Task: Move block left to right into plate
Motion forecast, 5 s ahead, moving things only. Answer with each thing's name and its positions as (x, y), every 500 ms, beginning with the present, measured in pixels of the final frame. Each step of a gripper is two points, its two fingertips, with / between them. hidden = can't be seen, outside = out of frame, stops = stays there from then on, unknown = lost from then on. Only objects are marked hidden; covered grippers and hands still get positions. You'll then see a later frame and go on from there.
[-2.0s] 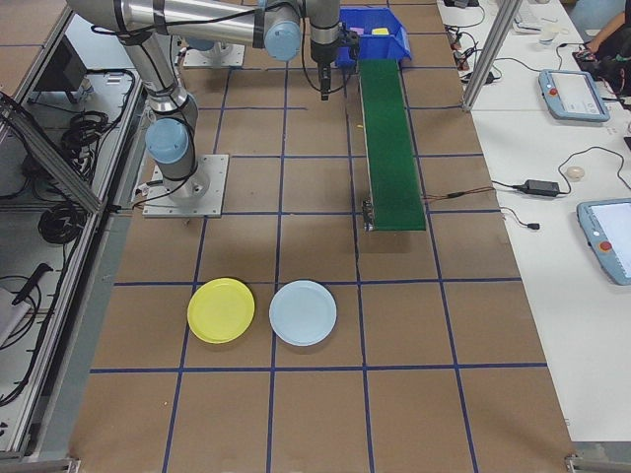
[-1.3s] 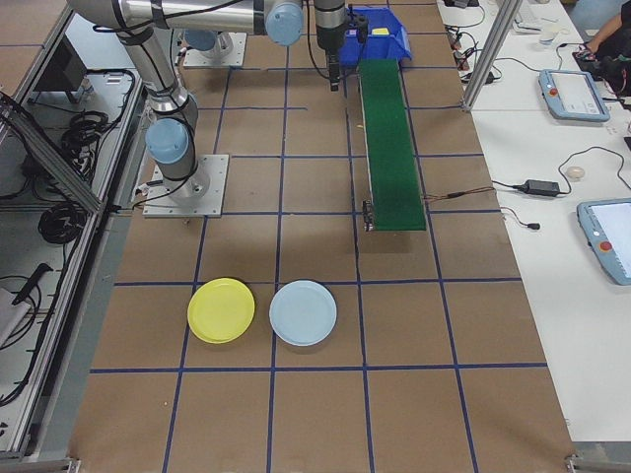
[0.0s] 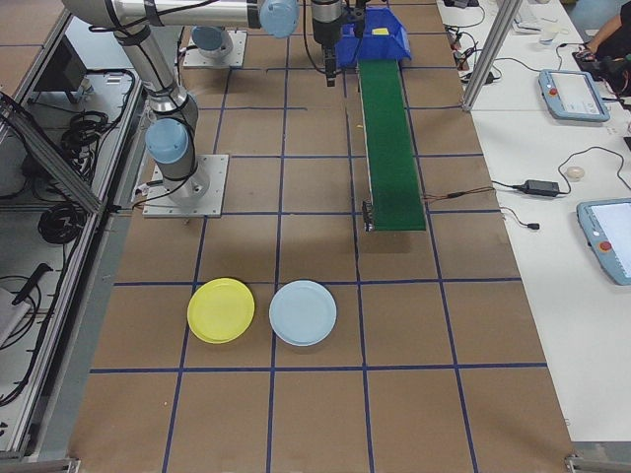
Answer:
purple block: hidden hidden hidden hidden (380, 45) (380, 57) (380, 68) hidden hidden hidden (385, 98)
yellow block: (381, 33) (381, 33) (381, 33) hidden hidden hidden hidden hidden hidden (379, 20) (377, 29)
left gripper: (330, 86)/(330, 80) (330, 86)/(330, 80) (330, 86)/(330, 80) (330, 86)/(330, 80) (334, 87)/(334, 81) (345, 88)/(344, 82) (356, 88)/(355, 82) (371, 94)/(370, 88) (389, 104)/(389, 98) (400, 112)/(400, 105) (391, 114)/(391, 106)
right gripper: (359, 35)/(359, 30) (360, 32)/(360, 26) (365, 32)/(365, 26) (377, 40)/(377, 32) (386, 45)/(385, 36) (386, 44)/(385, 36) (386, 44)/(385, 36) (385, 37)/(385, 31) (383, 27)/(383, 20) (381, 22)/(381, 15) (379, 32)/(379, 24)

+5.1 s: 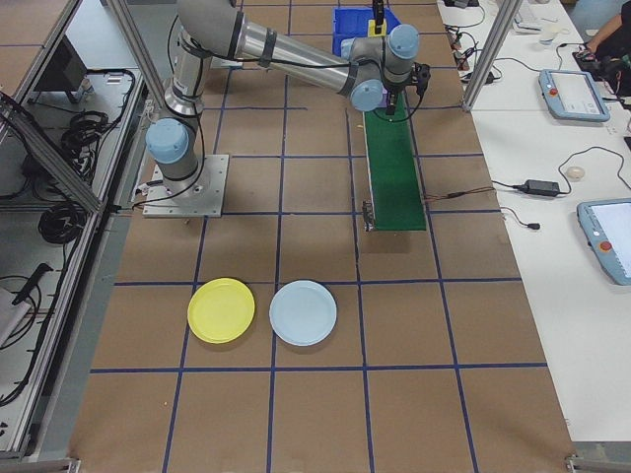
purple block: (385, 98) (385, 104) (385, 110) (386, 116) (388, 128) (391, 144) (361, 199) (329, 257) (302, 308) stops
yellow block: (377, 31) hidden hidden hidden hidden hidden hidden hidden (385, 100) (386, 107) (387, 113)
left gripper: (390, 114)/(390, 106) (389, 116)/(389, 107) (388, 119)/(388, 108) (389, 122)/(389, 111) (393, 133)/(393, 122) (400, 150)/(399, 137) (372, 206)/(368, 194) (342, 265)/(334, 253) (319, 308)/(309, 297) (343, 249)/(339, 239) (366, 195)/(366, 185)
right gripper: (379, 33)/(379, 26) (380, 49)/(380, 42) (378, 40)/(378, 34) outside outside outside outside outside outside outside outside

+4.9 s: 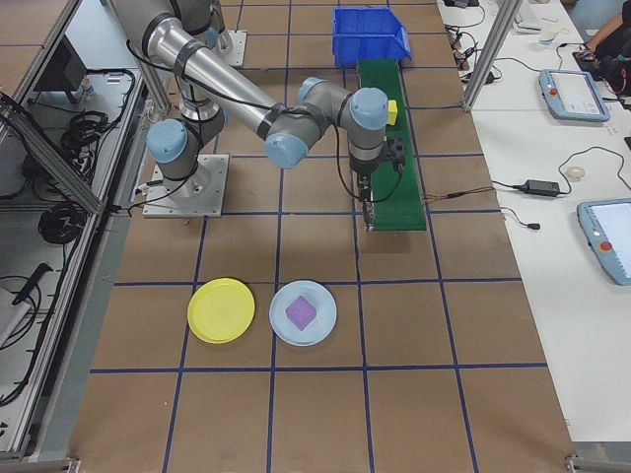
yellow block: (386, 112) (387, 119) (388, 125) (389, 134) (390, 143) (365, 173) (315, 225) (266, 278) (252, 284) (238, 288) (225, 293)
left gripper: (364, 200)/(364, 190) (378, 172)/(378, 162) (391, 146)/(391, 134) (393, 149)/(393, 137) (395, 153)/(394, 140) (370, 182)/(369, 169) (320, 236)/(319, 222) (269, 290)/(268, 275) (264, 293)/(263, 278) (260, 294)/(259, 280) (256, 295)/(255, 282)

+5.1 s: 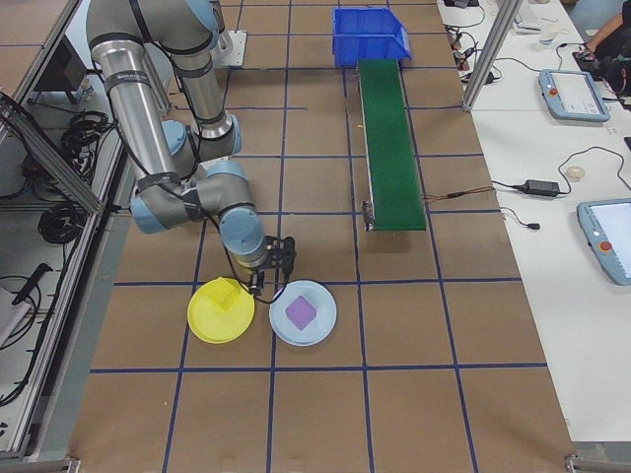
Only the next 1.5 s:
left gripper: (255, 295)/(254, 282) (292, 213)/(291, 203) (328, 132)/(328, 124) (347, 89)/(347, 83)

